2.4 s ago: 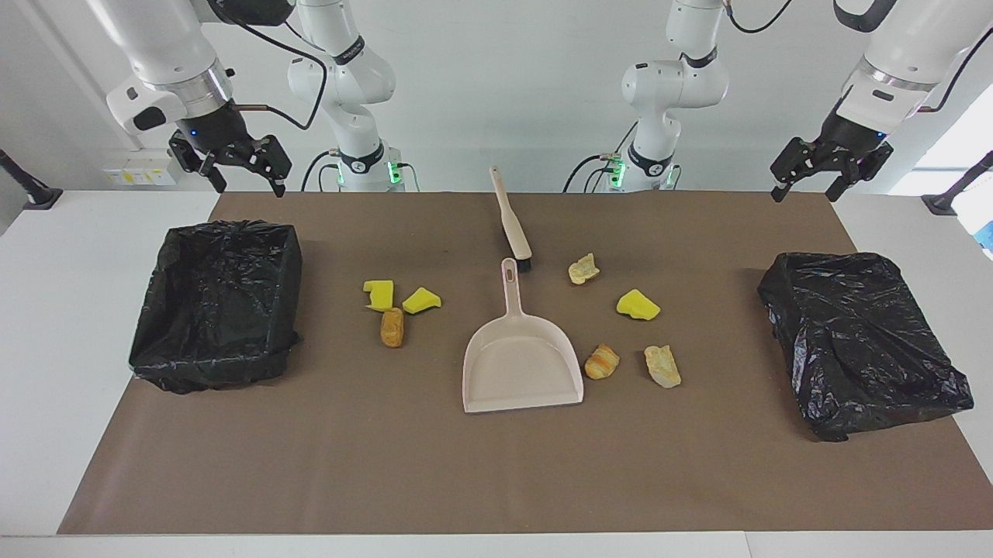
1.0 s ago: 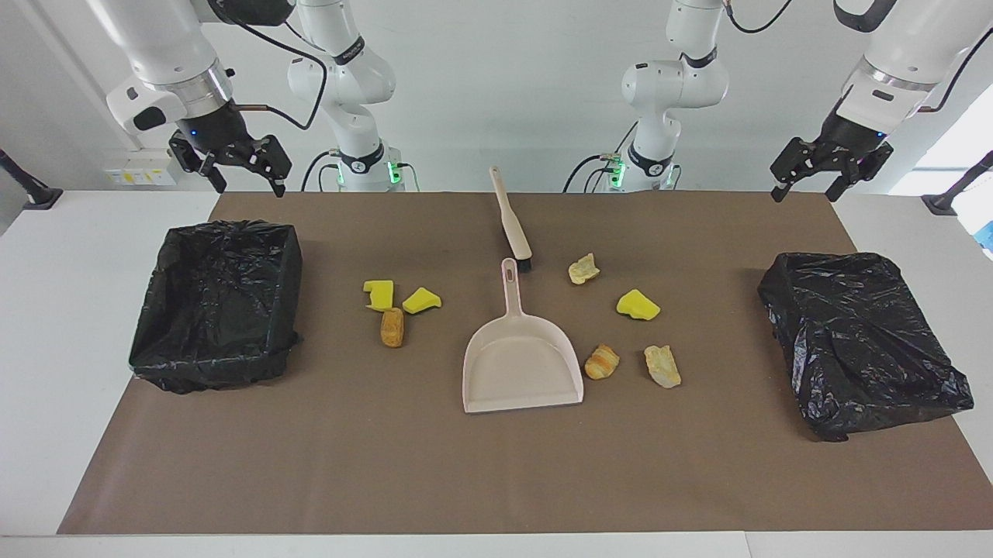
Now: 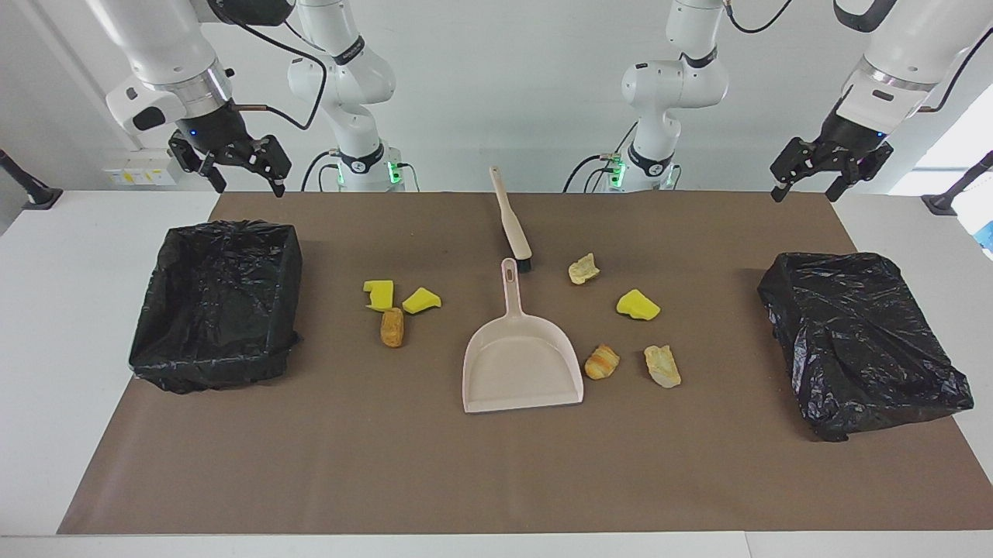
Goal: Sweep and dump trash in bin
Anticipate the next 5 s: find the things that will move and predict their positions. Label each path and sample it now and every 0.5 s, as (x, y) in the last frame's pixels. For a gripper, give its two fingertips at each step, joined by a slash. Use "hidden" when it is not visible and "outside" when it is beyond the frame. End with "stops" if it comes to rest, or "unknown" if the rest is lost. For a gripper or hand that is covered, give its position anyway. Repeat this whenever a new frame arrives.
robot's left gripper: (780, 198)/(831, 197) (780, 198)/(831, 197) (774, 198)/(826, 198) (773, 198)/(824, 197) (732, 206)/(782, 206) (647, 222)/(692, 217) (571, 221)/(611, 215) (515, 222)/(553, 215) (503, 220)/(539, 215) (489, 209)/(525, 204) (489, 206)/(516, 203)

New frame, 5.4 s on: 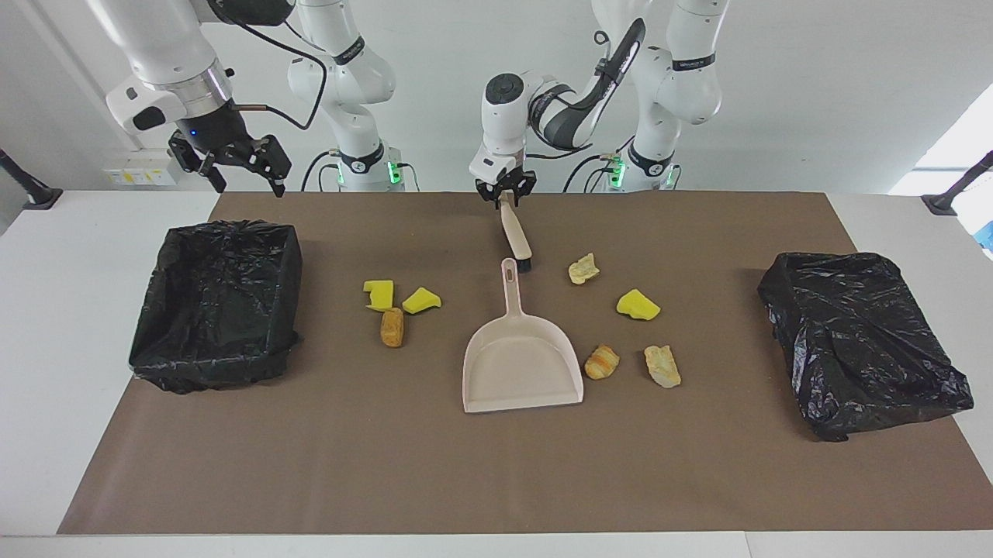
beige hand brush with black bristles: (512, 222) (529, 218) (576, 220) (667, 256) (715, 275) (723, 294) (722, 299) (723, 299) (722, 299) (713, 301) (683, 301)
beige plastic dustpan: (521, 352) (521, 352) (521, 352) (521, 352) (521, 352) (521, 352) (521, 352) (521, 352) (519, 353) (503, 354) (490, 336)
robot's left gripper: (495, 206)/(514, 204) (508, 202)/(517, 200) (559, 193)/(569, 191) (652, 226)/(663, 225) (704, 249)/(716, 249) (709, 268)/(720, 268) (707, 273)/(718, 272) (708, 273)/(719, 273) (708, 273)/(719, 273) (703, 275)/(714, 275) (667, 276)/(677, 275)
robot's right gripper: (225, 189)/(279, 193) (225, 189)/(279, 193) (228, 187)/(282, 190) (323, 220)/(376, 216) (425, 259)/(473, 257) (480, 288)/(523, 286) (490, 291)/(524, 289) (495, 289)/(524, 287) (498, 292)/(512, 289) (440, 302)/(451, 293) (416, 308)/(422, 296)

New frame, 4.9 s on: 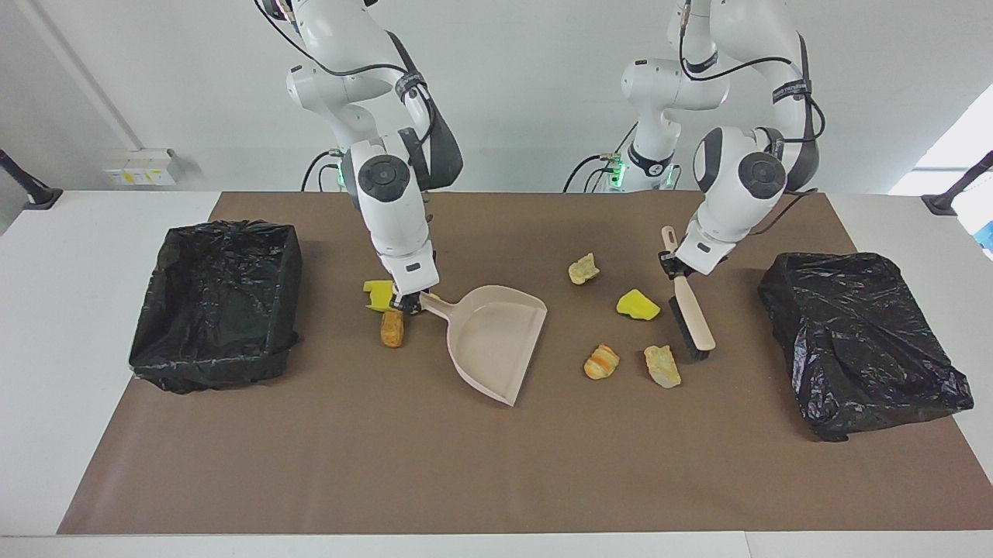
beige hand brush with black bristles: (689, 302) (650, 297) (633, 283) (634, 264) (607, 268) (594, 285) (620, 304) (660, 322) (687, 340) (650, 338) (596, 319)
beige plastic dustpan: (489, 338) (494, 326) (496, 320) (497, 320) (501, 318) stops
yellow sponge piece: (638, 305) (609, 300) (591, 296) (591, 296) (588, 303) (580, 320) (584, 329) (591, 327) (591, 327) (587, 327) (565, 322)
small orange-striped croissant: (602, 363) (602, 363) (602, 363) (602, 363) (602, 363) (602, 363) (602, 363) (602, 363) (602, 363) (580, 364) (564, 368)
pale bread chunk: (663, 366) (653, 366) (647, 366) (647, 366) (647, 366) (647, 366) (646, 366) (646, 366) (647, 366) (619, 364) (584, 361)
robot's left gripper: (673, 276)/(683, 275) (626, 271)/(636, 270) (619, 263)/(629, 260) (611, 245)/(618, 240) (578, 247)/(585, 243) (569, 268)/(578, 265) (590, 283)/(599, 280) (681, 293)/(693, 293) (681, 312)/(693, 313) (646, 309)/(658, 311) (584, 290)/(595, 291)
robot's right gripper: (417, 308)/(424, 296) (428, 301)/(432, 289) (425, 304)/(429, 292) (426, 307)/(429, 295) (432, 305)/(436, 293) stops

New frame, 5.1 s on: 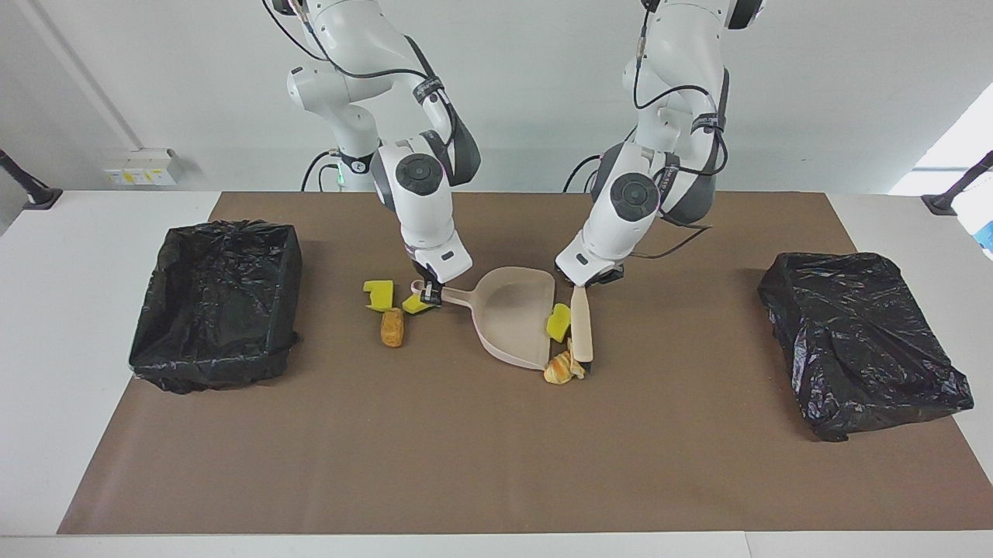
beige hand brush with black bristles: (580, 313) (577, 271) (609, 237) (595, 243) (589, 263) (585, 283) (600, 300) (646, 326) (621, 331) (562, 303) (594, 313)
pale crumpled food scrap: hidden (580, 273) (580, 273) (580, 273) (578, 288) (571, 311) (565, 320) (565, 321) (564, 319) (547, 294) (542, 285)
yellow sponge piece: (559, 321) (556, 289) (567, 296) (568, 296) (564, 310) (555, 332) (549, 343) (548, 343) (544, 341) (491, 324) (493, 321)
pale bread chunk: (574, 360) (571, 340) (608, 320) (594, 330) (586, 335) (582, 341) (577, 347) (576, 347) (572, 346) (519, 325) (524, 319)
robot's left gripper: (573, 284)/(584, 285) (568, 237)/(579, 238) (591, 218)/(600, 214) (576, 224)/(583, 219) (565, 245)/(573, 241) (564, 272)/(573, 269) (574, 268)/(585, 268) (641, 298)/(653, 299) (616, 301)/(627, 303) (562, 275)/(572, 278) (597, 282)/(609, 284)

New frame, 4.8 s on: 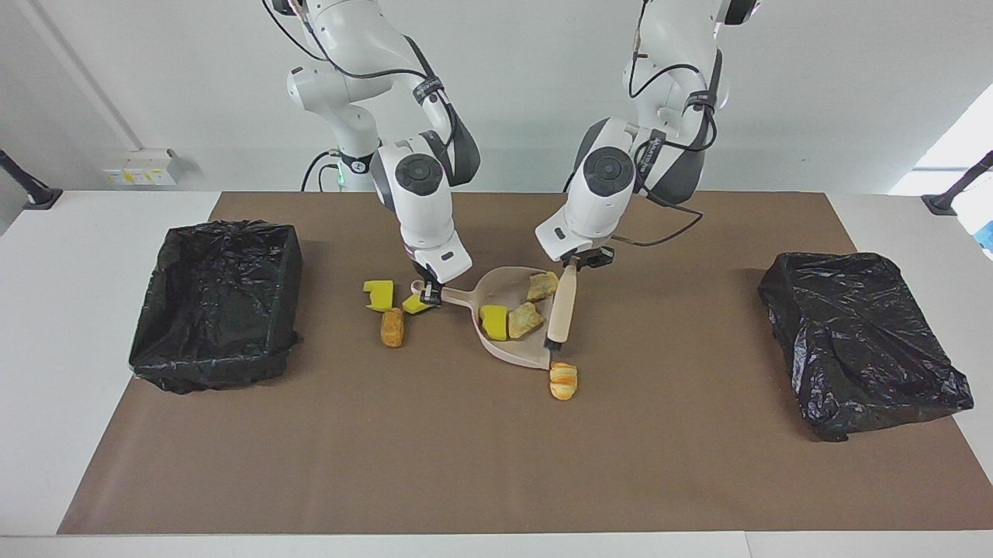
beige hand brush with black bristles: (563, 295) (632, 335) (641, 350) (602, 363) (589, 347) (565, 314) (566, 298) (618, 299) (661, 281) (667, 267) (649, 263)
beige plastic dustpan: (504, 315) (504, 315) (504, 315) (504, 315) (504, 315) (504, 315) (504, 315) (499, 311) (471, 293) (395, 282) (276, 274)
pale crumpled food scrap: (541, 285) (543, 285) (543, 285) (543, 285) (543, 285) (539, 284) (538, 284) (528, 279) (499, 257) (428, 246) (316, 240)
yellow sponge piece: (493, 321) (493, 321) (493, 321) (493, 321) (493, 321) (493, 310) (493, 307) (487, 309) (459, 295) (382, 286) (264, 279)
small orange-striped croissant: (563, 381) (563, 381) (563, 381) (561, 379) (559, 366) (535, 338) (517, 324) (512, 321) (487, 303) (413, 294) (299, 287)
pale bread chunk: (524, 319) (524, 319) (524, 319) (524, 319) (524, 319) (518, 304) (514, 295) (504, 294) (475, 277) (402, 266) (287, 259)
robot's left gripper: (567, 265)/(578, 268) (636, 305)/(648, 308) (648, 318)/(660, 323) (613, 335)/(624, 341) (602, 322)/(612, 328) (582, 286)/(591, 291) (561, 260)/(571, 265) (609, 272)/(620, 273) (657, 243)/(669, 244) (653, 234)/(664, 234) (637, 233)/(648, 234)
robot's right gripper: (437, 304)/(440, 292) (437, 304)/(440, 292) (437, 304)/(440, 292) (437, 304)/(440, 292) (437, 304)/(440, 292) (437, 304)/(440, 292) (437, 304)/(440, 292) (432, 309)/(434, 297) (404, 305)/(404, 292) (324, 289)/(325, 275) (186, 274)/(189, 260)

